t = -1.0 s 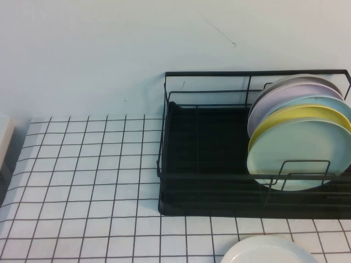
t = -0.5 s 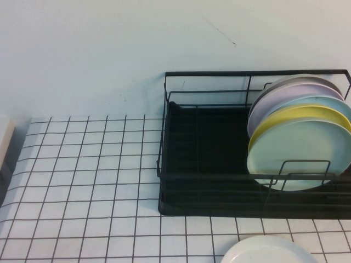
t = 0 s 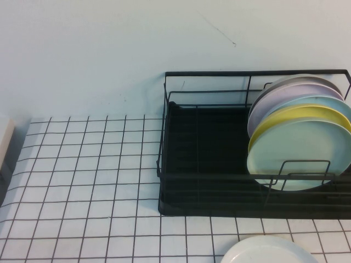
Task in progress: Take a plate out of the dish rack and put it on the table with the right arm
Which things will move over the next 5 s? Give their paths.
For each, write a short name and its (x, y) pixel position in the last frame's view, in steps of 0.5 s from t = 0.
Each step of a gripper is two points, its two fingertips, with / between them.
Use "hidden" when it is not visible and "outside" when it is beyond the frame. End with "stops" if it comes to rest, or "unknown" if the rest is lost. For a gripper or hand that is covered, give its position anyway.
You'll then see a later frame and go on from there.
pale green plate: (301, 154) (301, 154) (301, 154) (301, 154) (301, 154) (301, 154) (301, 154) (303, 142) (322, 151) (316, 218) (285, 258)
black robot gripper: outside outside outside outside outside outside (317, 145)/(322, 113) (323, 126)/(329, 104) (340, 100)/(347, 87) outside (334, 261)/(338, 262)

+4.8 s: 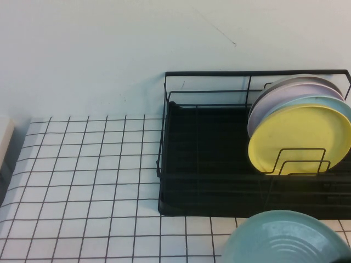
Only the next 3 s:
pale green plate: (288, 256) (280, 261) (274, 262) (272, 262) stops
black robot gripper: (330, 262)/(336, 262) (339, 259)/(343, 262) (345, 257)/(347, 262) outside outside outside outside

